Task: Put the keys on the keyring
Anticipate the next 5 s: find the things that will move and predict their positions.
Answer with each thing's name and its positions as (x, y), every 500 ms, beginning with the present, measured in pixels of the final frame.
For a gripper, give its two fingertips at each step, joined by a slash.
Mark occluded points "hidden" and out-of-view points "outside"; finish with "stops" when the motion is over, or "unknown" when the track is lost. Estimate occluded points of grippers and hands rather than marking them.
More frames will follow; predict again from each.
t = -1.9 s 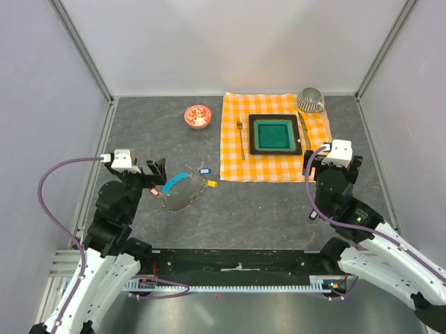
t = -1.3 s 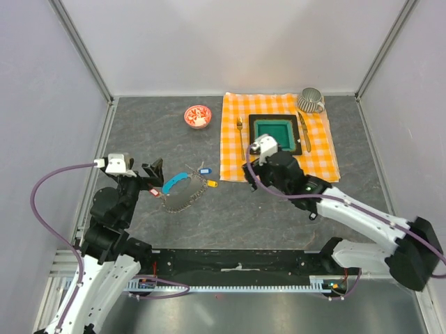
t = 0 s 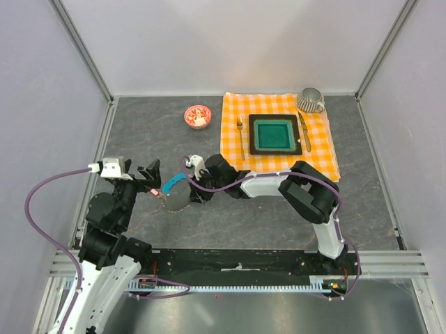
large keyring with blue handle: (184, 191) (184, 191) (184, 191) (184, 191) (183, 191) (185, 193) (202, 205) (228, 202) (234, 202) (229, 211) (231, 209)
robot's left gripper: (131, 159)/(157, 159) (132, 159)/(158, 159) (132, 159)/(158, 159) (132, 159)/(158, 159) (132, 159)/(158, 159) (134, 159)/(160, 160) (151, 159)/(174, 168) (192, 170)/(202, 193) (215, 180)/(215, 198) (224, 187)/(224, 199) (228, 196)/(228, 200)
robot's right gripper: (190, 200)/(193, 195) (191, 201)/(194, 196) (185, 192)/(188, 186) (190, 196)/(191, 193) (191, 198)/(191, 197) (195, 195)/(195, 195) (199, 182)/(199, 182) (220, 181)/(220, 181) (230, 192)/(230, 192) (229, 196)/(229, 196) (229, 196)/(229, 196)

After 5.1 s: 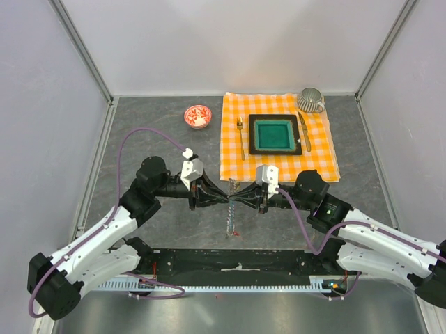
large keyring with blue handle: (231, 208) (234, 214) (232, 218) (230, 216) (228, 215) (228, 211) (228, 211) (228, 212) (228, 212) (230, 212) (231, 215)
robot's left gripper: (229, 197)/(228, 200) (229, 202)/(229, 202) (228, 209)/(228, 209) (226, 206)/(226, 206) (223, 206)/(223, 206) (224, 201)/(224, 201) (226, 201)/(226, 201) (226, 202)/(226, 202) (227, 202)/(227, 202) (228, 202)/(228, 202) (225, 198)/(227, 205)
robot's right gripper: (229, 196)/(229, 196) (230, 200)/(231, 197) (237, 209)/(241, 198) (235, 208)/(238, 201) (235, 205)/(238, 198) (232, 201)/(235, 194) (230, 203)/(232, 196) (229, 202)/(231, 197) (229, 203)/(229, 199) (230, 202)/(230, 202) (233, 204)/(233, 204)

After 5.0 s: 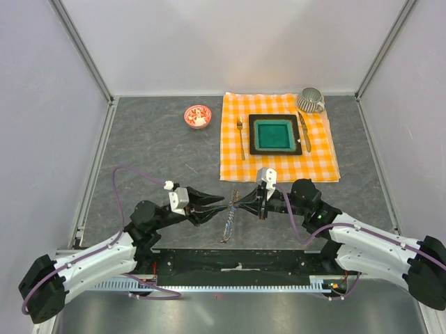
large keyring with blue handle: (231, 215) (234, 215) (236, 216) (236, 217) (232, 215) (225, 212) (217, 210) stops
robot's left gripper: (225, 198)/(227, 205) (229, 200)/(231, 208) (233, 204)/(234, 209) (234, 207)/(234, 207) (232, 205)/(232, 205) (222, 202)/(222, 202) (214, 200)/(214, 200) stops
robot's right gripper: (234, 204)/(234, 204) (236, 206)/(236, 206) (236, 206)/(236, 206) (236, 206)/(236, 206) (236, 207)/(238, 200) (240, 187)/(253, 180) (271, 183)/(293, 184) (303, 198)/(320, 204) (315, 208)/(321, 212) (318, 206)/(320, 207) (317, 207)/(317, 207)

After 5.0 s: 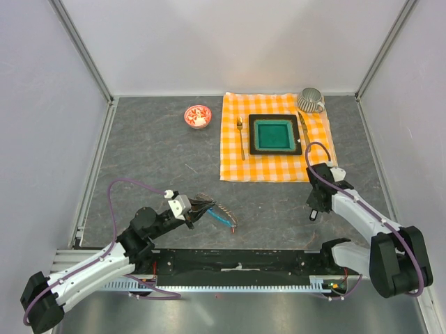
key with black tag: (314, 214) (292, 208) (271, 206) (268, 208) (268, 211) hidden hidden hidden hidden hidden hidden
robot's right gripper: (316, 207)/(316, 207) (286, 203)/(286, 203) (265, 206)/(265, 206) (258, 204)/(265, 200) (266, 208)/(273, 206) (263, 205)/(267, 204) stops

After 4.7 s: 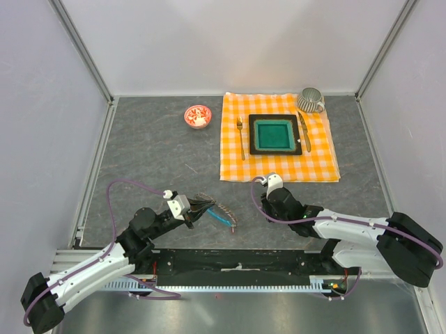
large keyring with blue handle: (217, 210) (217, 210) (217, 210) (217, 210) (217, 210) (217, 210) (221, 215) (226, 215) (232, 217) (237, 219) (238, 219)
robot's left gripper: (214, 202)/(214, 202) (214, 202)/(214, 202) (214, 202)/(214, 202) (214, 202)/(214, 202) (214, 202)/(214, 202) (214, 202)/(214, 202) (218, 206)/(218, 206) (224, 206)/(224, 206) (232, 214)/(232, 214) (237, 211)/(237, 211) (238, 209)/(238, 209)
robot's right gripper: (263, 208)/(266, 207) (264, 207)/(266, 206) (262, 205)/(266, 204) (263, 207)/(266, 206) (263, 206)/(265, 205) (263, 204)/(263, 204) (255, 195)/(255, 195) (256, 191)/(256, 191) (252, 206)/(252, 206) (248, 209)/(248, 209) (247, 210)/(247, 210)

